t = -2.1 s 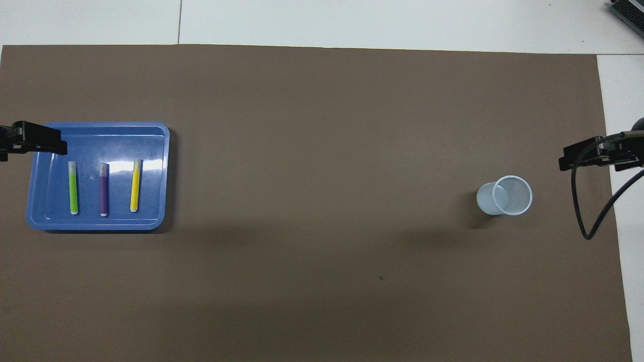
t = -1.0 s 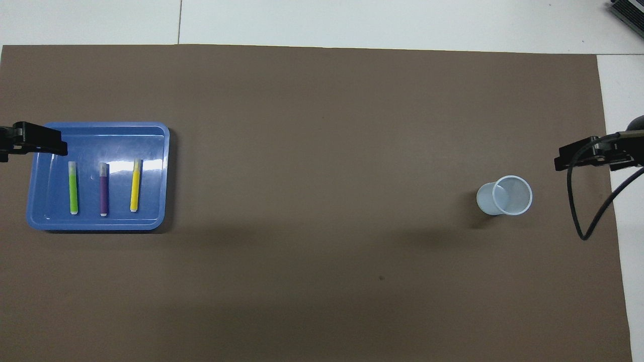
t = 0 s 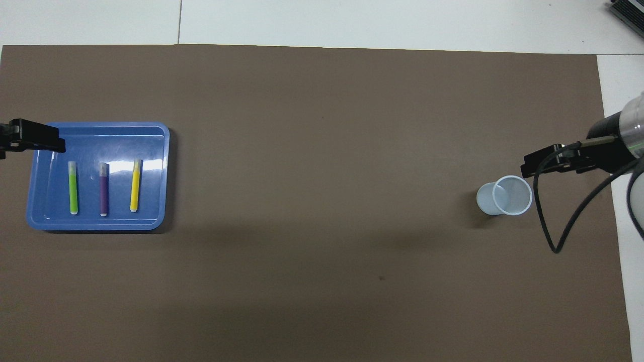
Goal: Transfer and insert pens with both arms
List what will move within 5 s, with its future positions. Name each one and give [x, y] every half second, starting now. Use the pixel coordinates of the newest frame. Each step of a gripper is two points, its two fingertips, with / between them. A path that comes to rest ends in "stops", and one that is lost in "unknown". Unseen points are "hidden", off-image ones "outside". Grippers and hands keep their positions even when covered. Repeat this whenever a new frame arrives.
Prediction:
robot's left gripper: [58, 145]/[1, 152] [61, 147]/[6, 154] [69, 150]/[18, 157] [82, 149]/[36, 156] [99, 148]/[57, 155] [115, 150]/[76, 156] [131, 152]/[94, 157] [141, 157]/[109, 160] [152, 171]/[119, 174] [148, 171]/[126, 173] [141, 171]/[134, 171]
robot's right gripper: [576, 167]/[525, 171] [564, 168]/[514, 174] [560, 168]/[510, 175] [557, 168]/[507, 175] [556, 168]/[506, 176] [543, 170]/[495, 176] [519, 177]/[474, 176] [494, 191]/[453, 183] [482, 190]/[441, 176] [476, 187]/[437, 171] [469, 195]/[429, 180]

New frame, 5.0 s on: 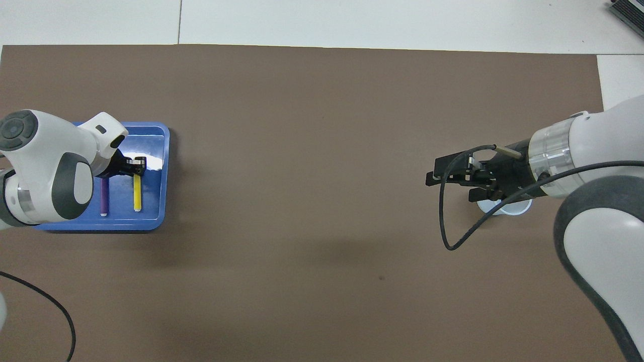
yellow pen: [137, 186] [132, 183] [123, 168] [131, 155] [152, 152] [179, 159] [210, 164] [213, 163] [213, 166] stops
robot's left gripper: [141, 171]/[134, 171] [138, 171]/[132, 171] [119, 150]/[113, 152] [118, 136]/[112, 141] [142, 137]/[138, 144] [175, 146]/[171, 154] [197, 152]/[195, 161] [197, 154]/[195, 163] [201, 158]/[199, 166] stops
robot's right gripper: [467, 196]/[428, 181] [441, 209]/[402, 195] [415, 204]/[380, 181] [387, 206]/[353, 180] [347, 200]/[317, 169] [323, 187]/[300, 149] [276, 200]/[254, 162] [262, 200]/[241, 159] [248, 185]/[230, 148] [233, 182]/[216, 149] [233, 175]/[220, 151]

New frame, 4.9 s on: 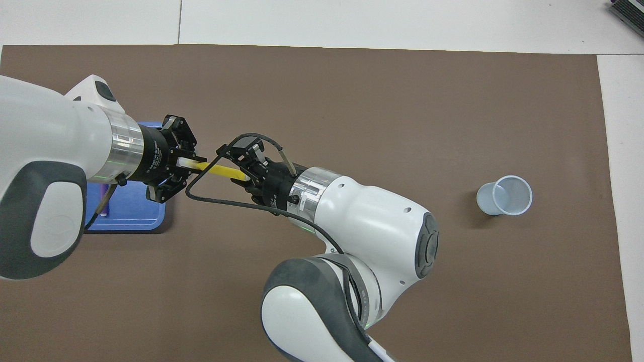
yellow pen: [213, 169] [213, 169] [210, 168] [210, 168] [210, 167] [212, 166] [213, 167] [211, 172] [224, 186] [268, 197] [353, 209]
robot's left gripper: [200, 160]/[198, 169] [200, 160]/[198, 168] [198, 159]/[196, 168] [198, 158]/[196, 167] [198, 158]/[196, 167] [199, 157]/[196, 169] [204, 149]/[197, 181] [204, 145]/[193, 185] [183, 167]/[158, 199] [148, 187]/[113, 205] [110, 196]/[77, 207]
robot's right gripper: [233, 175]/[220, 150] [231, 173]/[220, 153] [228, 170]/[222, 159] [227, 168]/[223, 161] [227, 168]/[223, 161] [227, 166]/[223, 158] [226, 162]/[222, 155] [226, 169]/[221, 162] [236, 182]/[229, 177] [277, 187]/[270, 185] [361, 196]/[354, 199]

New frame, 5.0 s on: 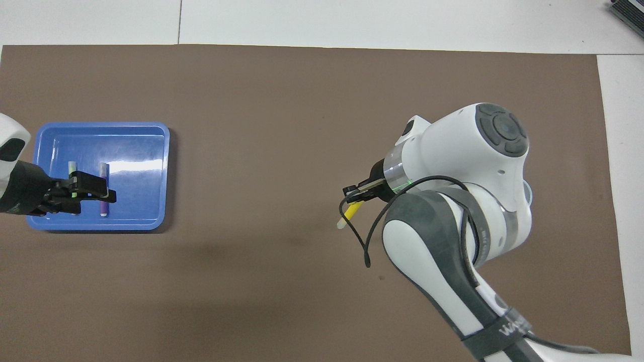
yellow pen: [353, 209] hidden hidden hidden [508, 186] [507, 188] [503, 205] hidden hidden hidden hidden
robot's left gripper: [112, 196]/[79, 207] [97, 195]/[66, 203] [96, 184]/[66, 191] [92, 172]/[62, 178] [100, 165]/[71, 171] [103, 163]/[76, 169] [107, 164]/[82, 170] [113, 173]/[89, 178] [108, 177]/[91, 180] [102, 179]/[96, 180] [107, 177]/[101, 179]
robot's right gripper: [355, 197]/[348, 199] [440, 191]/[435, 197] [497, 177]/[493, 184] [503, 171]/[501, 178] [511, 179]/[508, 187] [528, 167]/[514, 202] [526, 167]/[508, 205] [490, 188]/[460, 214] [448, 206]/[409, 213] [436, 208]/[397, 203] [400, 208]/[364, 190]

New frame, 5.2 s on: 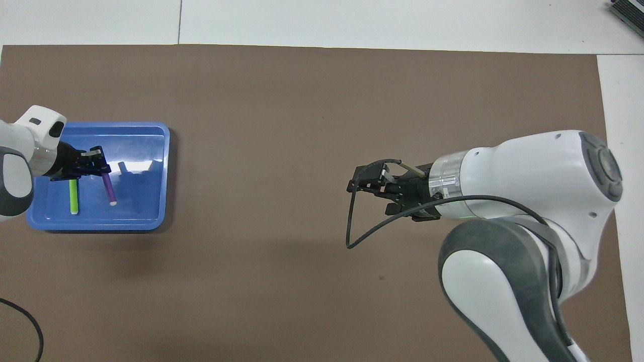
purple pen: [107, 181] [112, 169] [122, 154] [150, 146] [182, 155] [200, 166] [203, 169] stops
robot's left gripper: [107, 168]/[101, 171] [105, 154]/[100, 159] [113, 140]/[109, 147] [139, 136]/[137, 144] [176, 149]/[175, 158] [189, 159]/[188, 168] [191, 162]/[190, 171] stops
robot's right gripper: [386, 209]/[350, 188] [366, 203]/[337, 173] [336, 202]/[312, 167] [311, 209]/[285, 175] [279, 204]/[258, 166] [245, 206]/[224, 169] [233, 193]/[218, 169] [230, 180]/[217, 156] [222, 182]/[210, 162] [220, 181]/[210, 164] [217, 177]/[212, 169]

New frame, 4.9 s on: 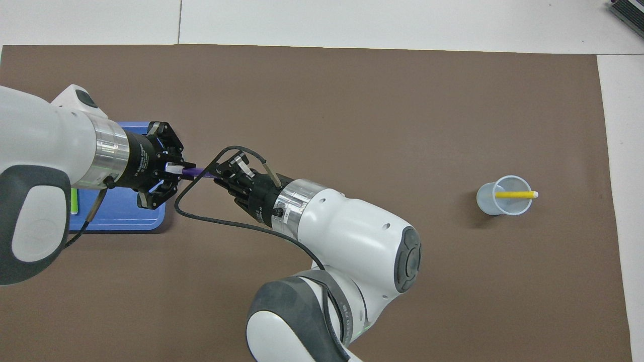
purple pen: [201, 173] [201, 173] [204, 174] [219, 180] [273, 193] [365, 206] hidden hidden [516, 189] [510, 188] [508, 186]
robot's left gripper: [189, 166]/[188, 175] [189, 166]/[188, 175] [190, 157]/[186, 184] [189, 153]/[183, 189] [169, 174]/[149, 203] [98, 183]/[74, 202] [60, 188]/[35, 200] [56, 177]/[29, 186] [63, 168]/[36, 176] [71, 167]/[47, 173] [78, 169]/[57, 175]
robot's right gripper: [217, 177]/[212, 169] [217, 177]/[212, 169] [218, 175]/[214, 168] [233, 180]/[227, 174] [282, 188]/[274, 186] [372, 195]/[365, 197] [473, 194]/[467, 201] [525, 184]/[521, 191] [529, 189]/[524, 195] [525, 182]/[520, 188] [516, 177]/[511, 183]

